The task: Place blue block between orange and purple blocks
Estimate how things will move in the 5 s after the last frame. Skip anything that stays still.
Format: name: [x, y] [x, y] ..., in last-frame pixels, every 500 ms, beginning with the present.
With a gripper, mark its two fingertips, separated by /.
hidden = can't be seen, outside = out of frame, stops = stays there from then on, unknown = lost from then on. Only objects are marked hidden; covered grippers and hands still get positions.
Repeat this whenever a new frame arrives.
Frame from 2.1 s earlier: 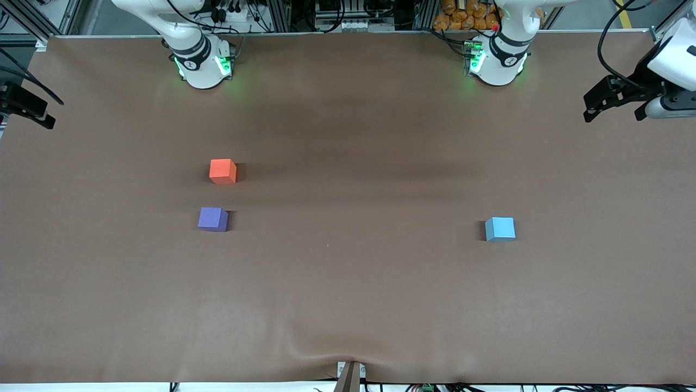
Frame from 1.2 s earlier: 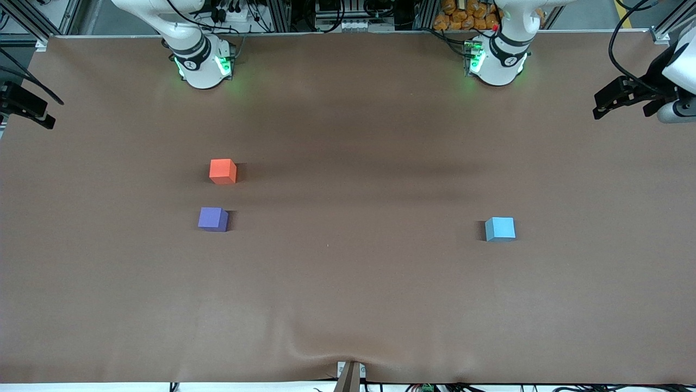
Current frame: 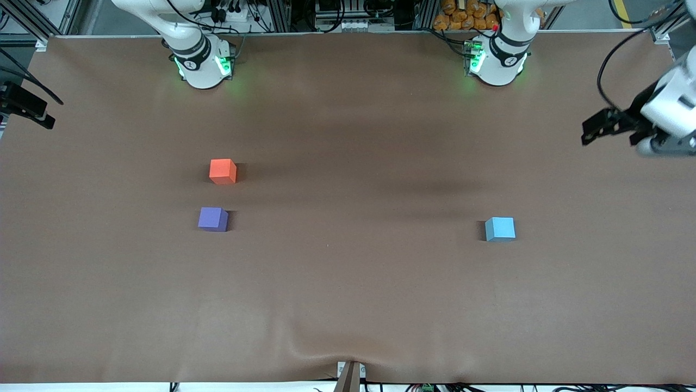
light blue block: [500, 229] [500, 229] [500, 229] [500, 229] [500, 229] [500, 229] [499, 229] [492, 230] [486, 230] [460, 226] [410, 215]
robot's left gripper: [584, 144]/[628, 143] [543, 193]/[579, 194] [505, 215]/[535, 216] [480, 219]/[508, 222] [486, 221]/[515, 224] [494, 223]/[523, 225] [492, 227]/[520, 229] [488, 230]/[515, 232] [488, 231]/[506, 232] [447, 228]/[465, 227] [398, 217]/[416, 212]

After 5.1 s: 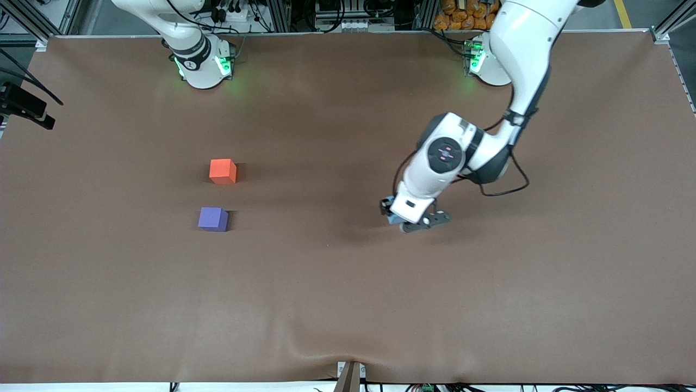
light blue block: [399, 212] [373, 208] [363, 212] [363, 221] [352, 225] [336, 222] [319, 219] [306, 217] stops
robot's left gripper: [387, 213]/[406, 208] [364, 206]/[382, 200] [355, 213]/[372, 206] [355, 223]/[372, 215] [342, 227]/[359, 219] [309, 217]/[326, 211] [303, 217]/[329, 205] [401, 221]/[436, 204] [576, 193]/[620, 180] [595, 176]/[638, 165] [597, 154]/[641, 143]
robot's right gripper: [3, 123]/[51, 125] [8, 132]/[54, 135] [49, 170]/[89, 172] [56, 181]/[95, 183] [58, 181]/[97, 183] [60, 181]/[99, 183] [79, 180]/[115, 184] [171, 180]/[206, 185] [249, 197]/[282, 198] [288, 206]/[318, 207] [292, 209]/[321, 210]

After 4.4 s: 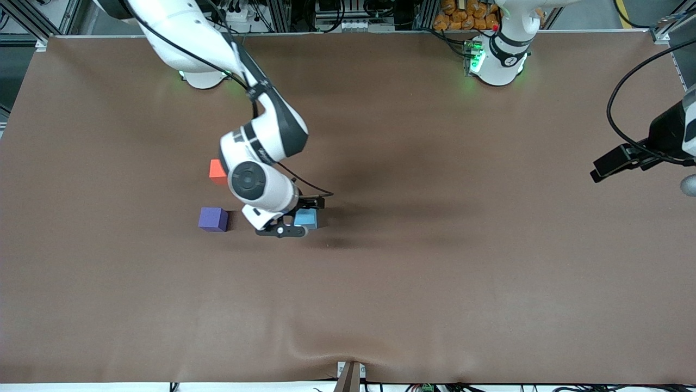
light blue block: [306, 217] [306, 217] [306, 218] [306, 219] [280, 217] [235, 206] [214, 195] [210, 193] [212, 193] stops
robot's left gripper: [597, 178]/[639, 166] [597, 157]/[640, 147] [601, 147]/[645, 136] [583, 147]/[629, 139] [586, 148]/[631, 141] [592, 152]/[638, 145] [607, 141]/[656, 135] [601, 135]/[649, 131] [600, 127]/[649, 123] stops
robot's right gripper: [286, 205]/[316, 206] [291, 208]/[320, 209] [294, 213]/[323, 214] [299, 217]/[317, 217] [275, 214]/[295, 215] [221, 200]/[241, 201] [202, 190]/[221, 191] [199, 190]/[218, 190] [201, 190]/[219, 191] [203, 191]/[221, 191] [208, 192]/[226, 192]

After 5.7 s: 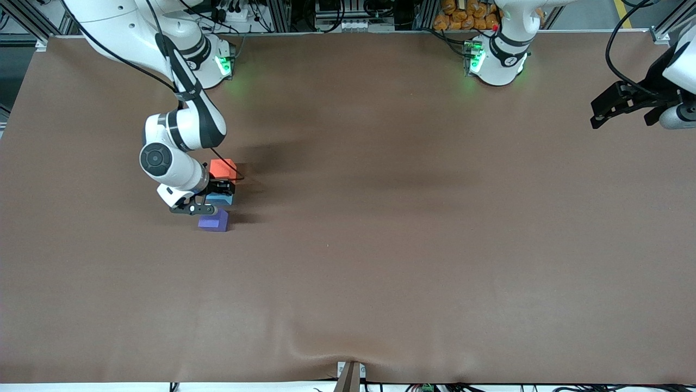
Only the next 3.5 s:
robot's left gripper: [595, 125]/[644, 121] [592, 126]/[641, 122] [592, 126]/[641, 122] [585, 125]/[634, 122] [579, 123]/[628, 122] [579, 123]/[628, 122] [580, 122]/[630, 120] [584, 114]/[634, 112]
robot's right gripper: [208, 192]/[229, 193] [200, 192]/[228, 193] [153, 205]/[189, 207] [71, 197]/[109, 203] [17, 159]/[59, 169] [21, 129]/[62, 139] [27, 132]/[72, 140] [7, 132]/[56, 136]

